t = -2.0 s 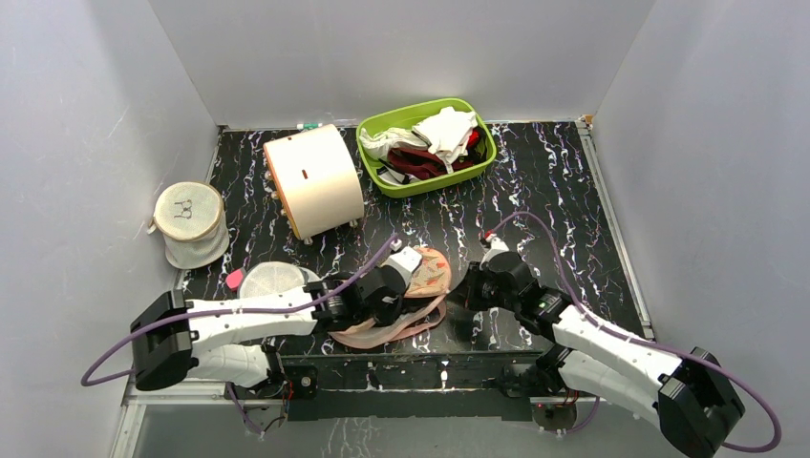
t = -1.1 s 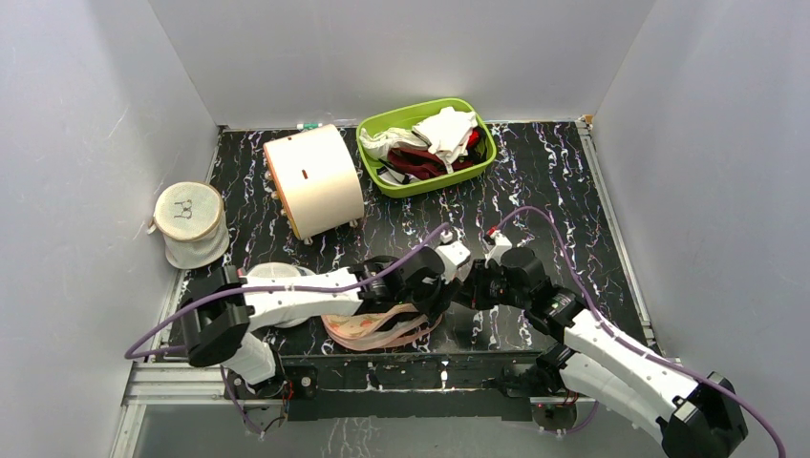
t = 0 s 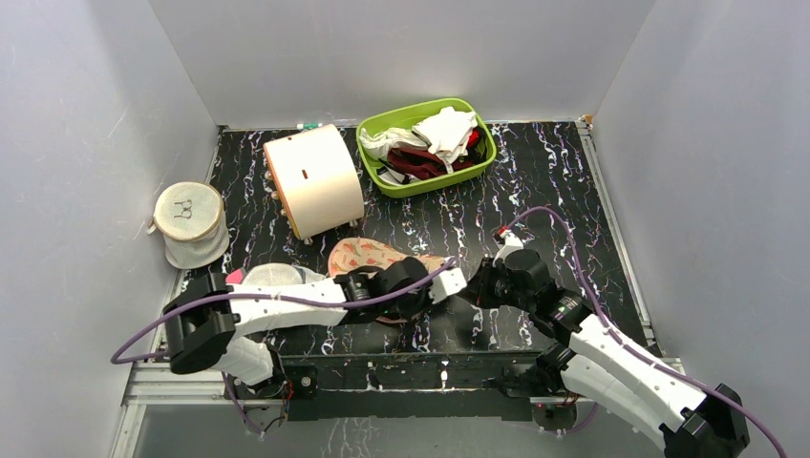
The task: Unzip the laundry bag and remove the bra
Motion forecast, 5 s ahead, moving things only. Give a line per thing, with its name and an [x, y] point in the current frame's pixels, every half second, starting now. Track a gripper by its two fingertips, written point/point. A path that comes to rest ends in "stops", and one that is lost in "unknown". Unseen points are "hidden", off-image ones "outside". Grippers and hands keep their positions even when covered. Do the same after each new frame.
pink patterned laundry bag: [385, 277] [382, 279] [377, 280] [378, 277] [386, 273] [386, 274] [385, 278] [388, 275] [386, 274] [384, 276] [403, 268]
robot's left gripper: [429, 298]/[429, 298] [415, 302]/[422, 315] [430, 290]/[440, 305] [432, 297]/[432, 297] [424, 303]/[424, 303] [413, 312]/[421, 326] [426, 312]/[435, 326] [419, 312]/[420, 312] [411, 310]/[411, 311] [416, 313]/[416, 314] [436, 310]/[436, 310]
robot's right gripper: [459, 292]/[459, 292] [450, 295]/[450, 295] [446, 298]/[446, 298] [447, 297]/[447, 297] [456, 288]/[456, 288] [448, 299]/[448, 299] [441, 312]/[441, 312] [440, 309]/[440, 309] [438, 302]/[438, 302] [438, 295]/[438, 295] [457, 288]/[458, 288]

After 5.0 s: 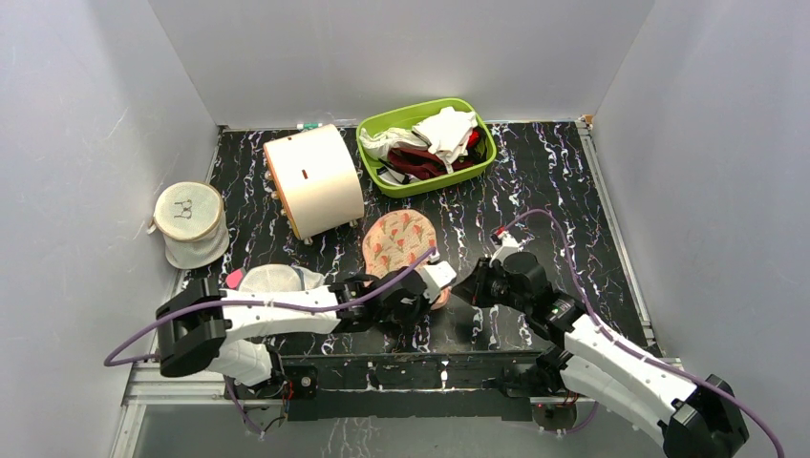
pink patterned laundry bag: [402, 268] [411, 266] [411, 266] [411, 266] [412, 265] [424, 262] [427, 262] [427, 262] [427, 262] [427, 262] [422, 269]
robot's left gripper: [429, 310]/[430, 310] [432, 308]/[448, 330] [404, 214]/[431, 236] [313, 150]/[355, 159] [277, 164]/[321, 168] [279, 164]/[322, 167] [261, 169]/[306, 168] [252, 169]/[298, 166] [254, 169]/[299, 167] stops
robot's right gripper: [453, 290]/[453, 290] [460, 278]/[469, 278] [455, 277]/[477, 277] [422, 293]/[448, 290] [380, 308]/[410, 295] [407, 299]/[439, 287] [381, 287]/[412, 274] [404, 297]/[415, 288] [403, 298]/[407, 294] [404, 296]/[404, 296] [410, 273]/[410, 273]

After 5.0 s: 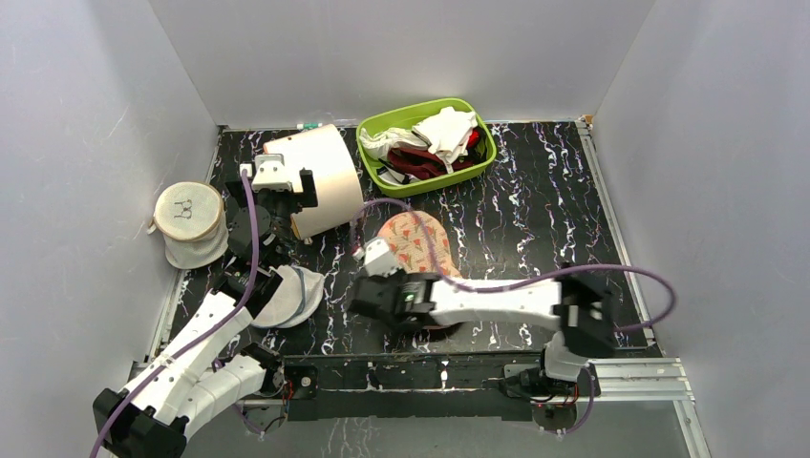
pink patterned laundry bag: [421, 269] [424, 266] [424, 266] [427, 265] [451, 262] stops
robot's right gripper: [402, 290]/[402, 290] [423, 265]/[423, 265] [424, 269]/[424, 269] [460, 256]/[460, 256] [525, 251]/[534, 258] [466, 244]/[499, 246] [398, 325]/[416, 307] [407, 315]/[413, 309] [409, 313]/[413, 308] [411, 314]/[415, 309] [417, 313]/[417, 313]

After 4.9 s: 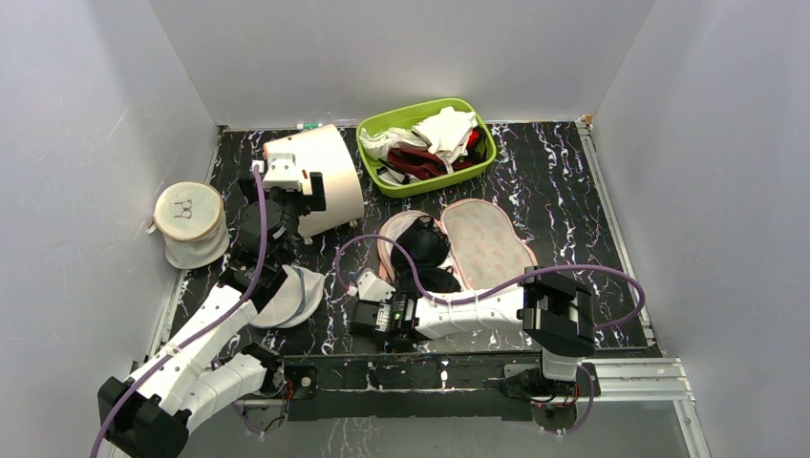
black bra: [424, 268] [425, 267] [425, 271] [423, 269] [425, 228] [448, 145] [454, 107] [428, 118] [421, 137] [421, 143] [422, 143]
robot's right gripper: [412, 314]/[416, 309] [412, 308]/[412, 308] [408, 275]/[408, 275] [419, 241]/[419, 241] [429, 179]/[429, 179] [461, 77]/[461, 77] [460, 54]/[460, 54] [411, 91]/[411, 91] [420, 129]/[420, 129] [437, 134]/[437, 134] [441, 150]/[441, 150]

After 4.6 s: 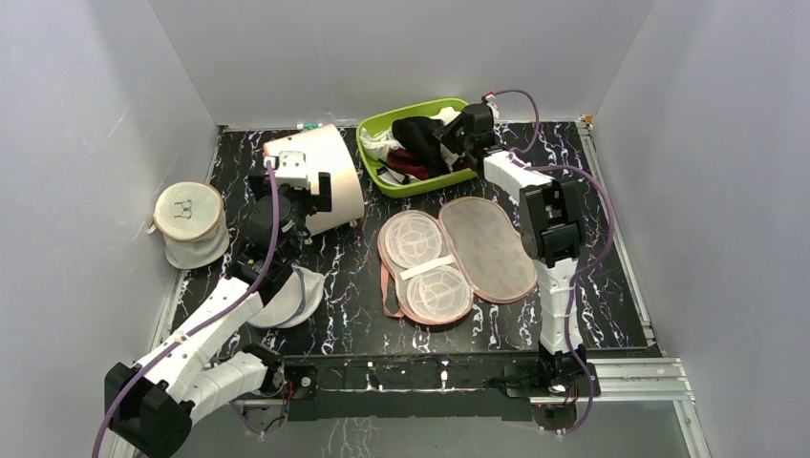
robot's right gripper: [437, 133]/[437, 133] [440, 151]/[440, 151] [441, 146]/[448, 148] [413, 115]/[432, 118] [413, 153]/[426, 154] [414, 117]/[447, 119] [473, 211]/[510, 210] [488, 230]/[524, 237] [534, 227]/[556, 249] [534, 241]/[548, 254] [527, 245]/[535, 253]

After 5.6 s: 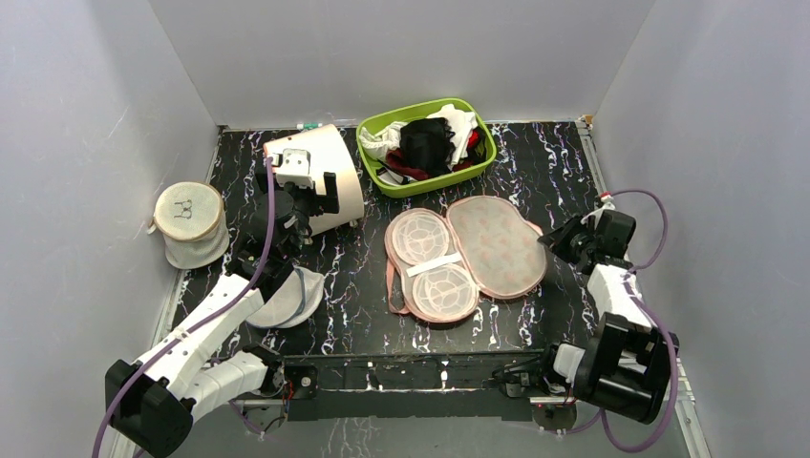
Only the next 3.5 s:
pink patterned laundry bag: [464, 257] [455, 248] [438, 254] [432, 260] stops
robot's left gripper: [290, 174]/[331, 177] [290, 174]/[331, 178] [292, 175]/[333, 179] [292, 175]/[333, 179] [292, 175]/[333, 179] [292, 175]/[333, 179] [284, 167]/[324, 170] [224, 77]/[273, 75]
robot's right gripper: [541, 238]/[541, 238] [501, 214]/[501, 214] [441, 248]/[441, 248] [415, 281]/[415, 281] [407, 287]/[409, 287] [415, 260]/[436, 258] [516, 170]/[546, 181] [538, 102]/[582, 102]

